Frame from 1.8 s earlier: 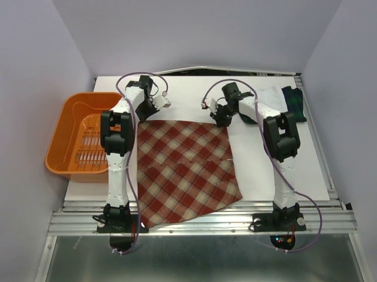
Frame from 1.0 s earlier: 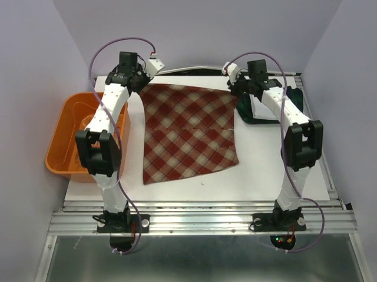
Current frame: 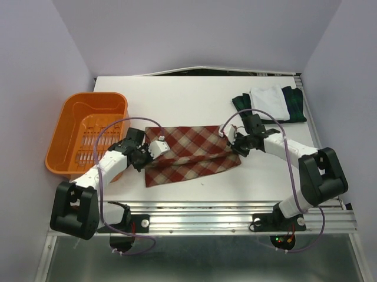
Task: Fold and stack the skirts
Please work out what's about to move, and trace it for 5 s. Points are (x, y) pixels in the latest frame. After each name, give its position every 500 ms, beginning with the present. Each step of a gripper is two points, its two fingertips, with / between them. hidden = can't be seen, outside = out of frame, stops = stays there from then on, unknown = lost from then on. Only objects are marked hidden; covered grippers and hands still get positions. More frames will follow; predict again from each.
red plaid skirt: (191, 154) (191, 154) (191, 156) (191, 156) (191, 156) (191, 156) (189, 147) (188, 145) (188, 145) (187, 144) (186, 143)
robot's left gripper: (144, 164)/(144, 164) (146, 157)/(146, 157) (147, 176)/(149, 184) (153, 161)/(155, 166) (155, 156)/(159, 166) (162, 163)/(165, 170) (165, 156)/(169, 163) (164, 149)/(169, 158) (163, 151)/(168, 160) (164, 166)/(167, 176) (163, 168)/(165, 176)
robot's right gripper: (235, 151)/(235, 151) (237, 138)/(237, 138) (237, 162)/(239, 151) (230, 139)/(233, 130) (233, 145)/(240, 137) (230, 162)/(236, 159) (221, 136)/(228, 133) (233, 142)/(240, 143) (231, 137)/(235, 139) (232, 137)/(233, 138) (232, 138)/(232, 138)

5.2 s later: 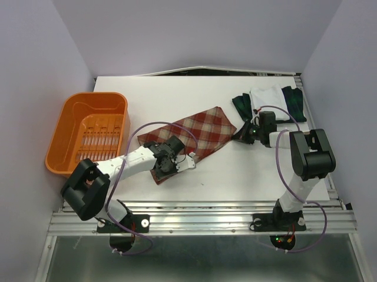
red plaid skirt: (186, 143) (185, 143) (184, 143) (184, 143) (183, 144) (186, 146) (189, 148) (192, 150) (193, 145) (192, 148) (190, 150)
robot's left gripper: (161, 173)/(162, 175) (159, 175)/(159, 176) (157, 175)/(157, 175) (156, 174)/(156, 174) (153, 179)/(153, 179) (158, 159)/(162, 168) (162, 150)/(166, 154) (165, 147)/(169, 150) (168, 128)/(171, 132) (170, 108)/(177, 116) (172, 144)/(178, 164)
robot's right gripper: (232, 138)/(232, 138) (232, 138)/(232, 138) (233, 138)/(233, 138) (233, 138)/(233, 138) (233, 139)/(233, 139) (235, 144)/(235, 144) (235, 145)/(241, 143) (228, 125)/(237, 122) (226, 139)/(227, 139) (217, 162)/(224, 166) (212, 147)/(216, 145)

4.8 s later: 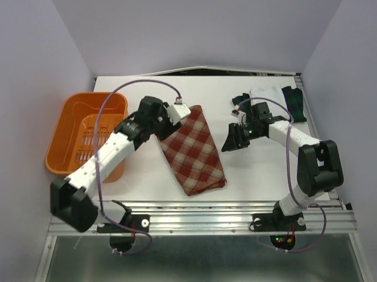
red plaid skirt: (191, 150) (189, 149) (188, 149) (187, 149) (187, 153) (196, 168) (196, 169) (194, 166) (193, 162) stops
robot's left gripper: (165, 120)/(172, 131) (180, 165)/(182, 186) (190, 180)/(188, 199) (195, 178)/(195, 187) (195, 182)/(195, 185) (200, 202)/(200, 205) (202, 172)/(201, 174) (192, 151)/(192, 153) (187, 146)/(188, 149) (181, 129)/(184, 138) (184, 140)/(188, 145)
robot's right gripper: (221, 151)/(227, 151) (199, 166)/(203, 164) (198, 166)/(201, 165) (197, 166)/(200, 165) (197, 169)/(202, 168) (195, 120)/(203, 116) (191, 141)/(193, 140) (191, 147)/(192, 146) (191, 147)/(192, 146) (190, 138)/(196, 134) (215, 104)/(222, 102)

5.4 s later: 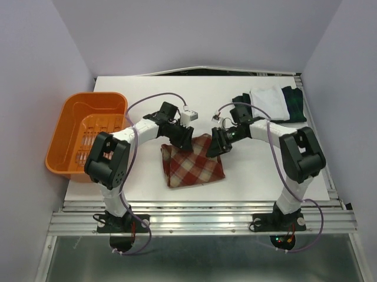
red plaid skirt: (193, 162) (195, 144) (197, 139) (197, 139) (197, 139) (196, 137) (196, 134) (197, 131) (198, 131) (199, 129) (204, 124)
robot's left gripper: (187, 147)/(192, 150) (186, 123)/(191, 127) (178, 108)/(191, 125) (201, 148)/(204, 163) (207, 152)/(208, 165) (209, 153)/(209, 153) (207, 148)/(208, 148) (207, 146)/(207, 146) (210, 142)/(210, 143) (211, 141)/(211, 141) (208, 135)/(212, 144)
robot's right gripper: (206, 155)/(210, 156) (205, 139)/(211, 139) (211, 117)/(224, 116) (223, 137)/(236, 143) (221, 140)/(233, 147) (217, 140)/(228, 147) (213, 137)/(222, 146) (217, 135)/(227, 146) (212, 135)/(219, 147) (215, 130)/(219, 135) (221, 120)/(222, 120)

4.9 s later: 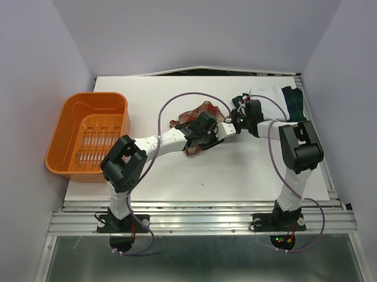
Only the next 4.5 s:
red plaid skirt: (200, 127) (218, 110) (235, 93) (249, 82) (264, 84) (269, 95) (269, 99) stops
robot's left gripper: (209, 138)/(212, 145) (193, 116)/(201, 128) (190, 122)/(198, 134) (190, 122)/(198, 135) (190, 123)/(198, 135) (189, 125)/(196, 138) (184, 126)/(192, 138) (173, 117)/(184, 129) (154, 115)/(169, 126) (153, 133)/(168, 144)
robot's right gripper: (218, 127)/(219, 128) (235, 105)/(236, 104) (251, 87)/(252, 87) (257, 76)/(259, 75) (278, 75)/(280, 75) (287, 100)/(287, 100) (283, 103)/(287, 104) (289, 98)/(303, 101) (270, 99)/(288, 96) (239, 152)/(254, 146)

